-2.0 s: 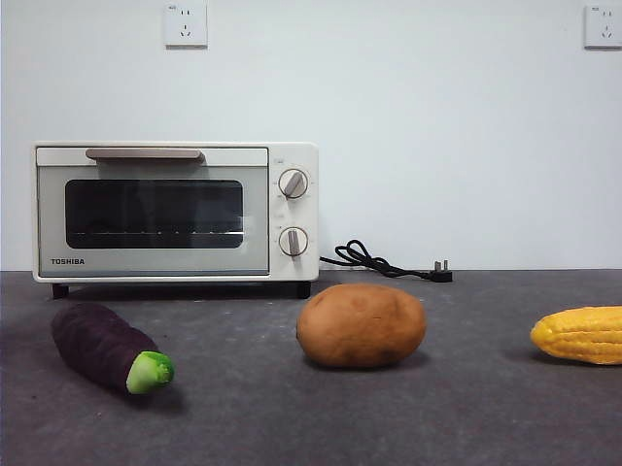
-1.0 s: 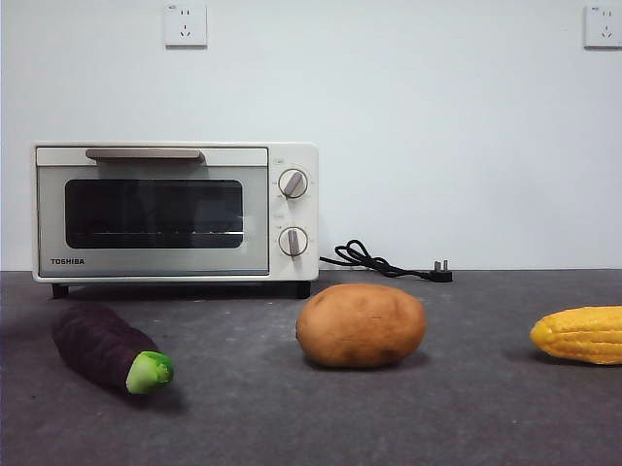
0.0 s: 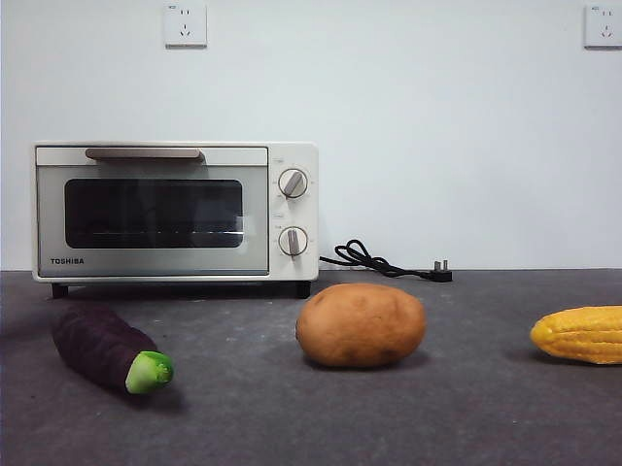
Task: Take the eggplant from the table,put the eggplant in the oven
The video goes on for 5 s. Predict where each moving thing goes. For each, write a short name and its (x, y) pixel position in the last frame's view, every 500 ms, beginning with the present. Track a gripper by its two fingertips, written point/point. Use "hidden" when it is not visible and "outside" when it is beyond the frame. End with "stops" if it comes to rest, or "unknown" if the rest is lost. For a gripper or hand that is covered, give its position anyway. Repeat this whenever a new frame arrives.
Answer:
oven door with glass window: (153, 211) (153, 211) (153, 211) (153, 211) (153, 211) (148, 211) (135, 235) (124, 279) (124, 283) stops
left gripper: outside (93, 65)/(96, 61) (100, 134)/(104, 130) (109, 123)/(113, 119) (115, 143)/(119, 140) (138, 153)/(142, 150) (156, 187)/(161, 182) (158, 216)/(165, 210) outside outside outside
right gripper: outside outside outside outside outside outside outside outside outside (136, 0)/(254, 131) (63, 150)/(210, 235)

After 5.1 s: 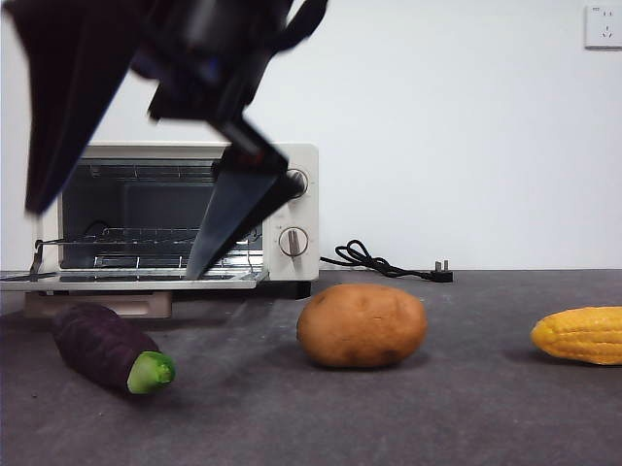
purple eggplant: (110, 349) (110, 349) (109, 349) (97, 348) (60, 311) (107, 162) (147, 188) (191, 205) (213, 196) (221, 202) (221, 221)
right gripper: (33, 212)/(191, 278) (33, 326)/(189, 341) (47, 370)/(187, 367) (100, 364)/(150, 358) (67, 319)/(114, 316) (97, 166)/(135, 184) (122, 190)/(150, 210) (168, 206)/(185, 225) (192, 199)/(204, 218) (199, 193)/(216, 217) (198, 192)/(226, 224)

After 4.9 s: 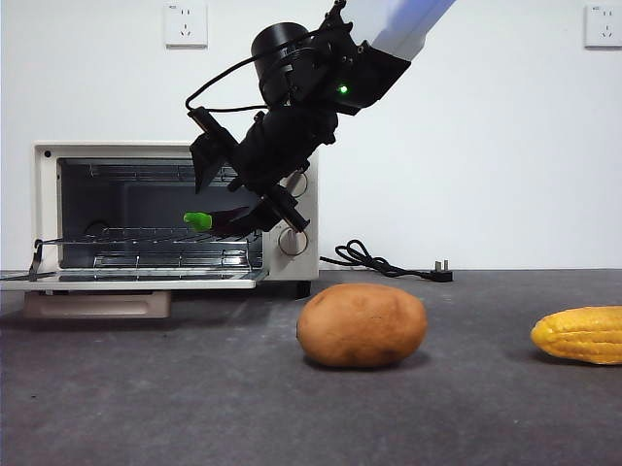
right gripper: (197, 192)/(224, 225) (201, 186)/(237, 212) (218, 76)/(260, 104) outside outside outside outside outside outside outside outside

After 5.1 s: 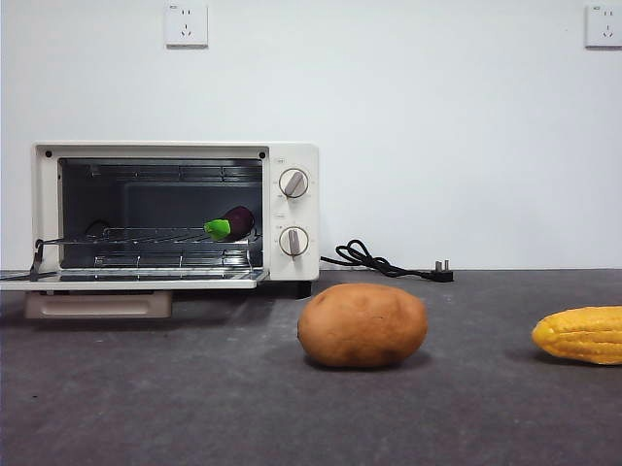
purple eggplant: (230, 224) (230, 224) (230, 224) (232, 222) (236, 215) (239, 213) (242, 217) stops
oven door with glass window: (124, 284) (124, 284) (124, 284) (125, 278) (135, 225) (144, 211) (151, 211) stops
left gripper: outside outside outside outside (22, 248)/(26, 244) (34, 202)/(38, 198) (43, 174)/(47, 170) (51, 86)/(54, 83) outside outside outside

